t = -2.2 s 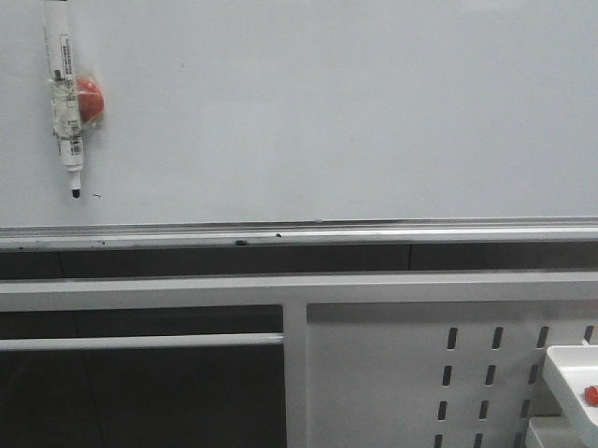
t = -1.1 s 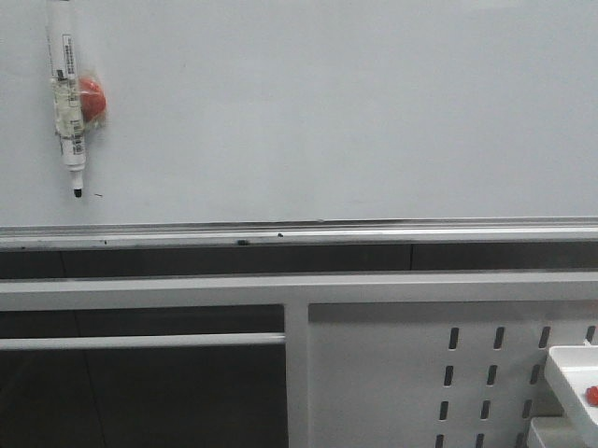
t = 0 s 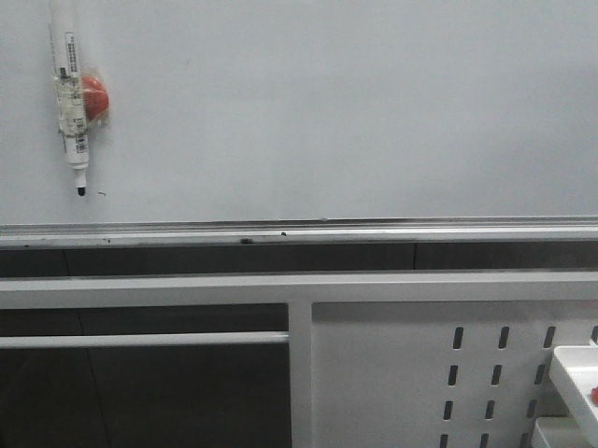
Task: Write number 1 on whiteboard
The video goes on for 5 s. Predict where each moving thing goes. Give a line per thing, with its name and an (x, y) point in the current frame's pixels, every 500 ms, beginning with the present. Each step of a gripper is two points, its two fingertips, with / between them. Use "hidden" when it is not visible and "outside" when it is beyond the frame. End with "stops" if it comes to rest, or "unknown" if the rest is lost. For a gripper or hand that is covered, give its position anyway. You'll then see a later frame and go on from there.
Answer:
white marker with taped red magnet: (74, 92) (74, 92) (73, 92) (73, 92) (84, 88) (145, 78) (219, 68) (220, 75) (216, 100) (262, 37) hidden
left gripper: outside outside (83, 99)/(20, 108) (115, 123)/(53, 139) (120, 112)/(76, 124) (158, 121)/(126, 104) (213, 139)/(185, 90) (213, 149)/(184, 97) (199, 177)/(178, 119) outside outside

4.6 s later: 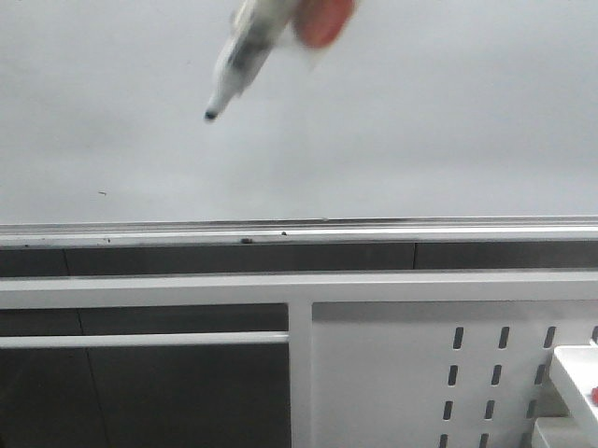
white marker with taped red magnet: (274, 19) hidden hidden (360, 1) (357, 2) (355, 3) (357, 14) (351, 114) hidden hidden hidden
right gripper: outside outside outside outside outside outside (402, 0)/(455, 39) (368, 90)/(412, 141) outside outside outside

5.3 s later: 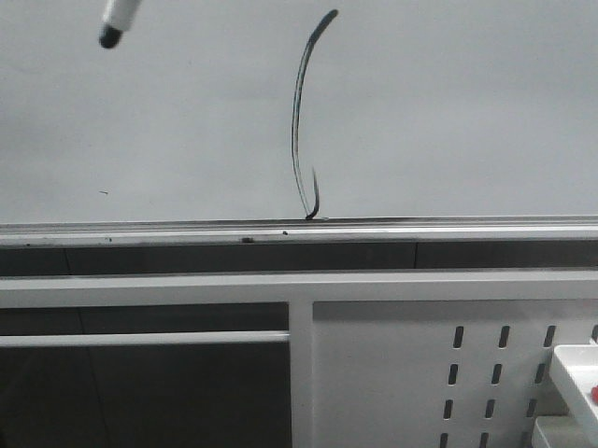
white marker with taped red magnet: (120, 14) hidden hidden hidden hidden (88, 14) (162, 33) (160, 55) (187, 46) (197, 49) (199, 49)
left gripper: outside outside outside outside outside outside (195, 4)/(167, 27) (202, 10)/(175, 64) (233, 3)/(203, 54) (245, 8)/(212, 62) (244, 4)/(215, 62)

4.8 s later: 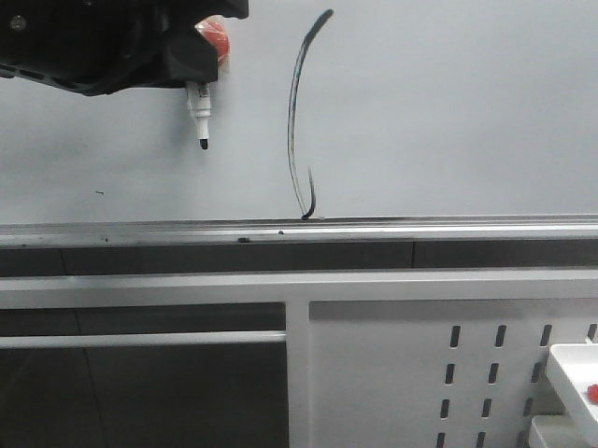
left gripper: (243, 6)/(213, 63) (248, 0)/(219, 59) (248, 25)/(171, 59) outside outside outside outside outside outside outside outside

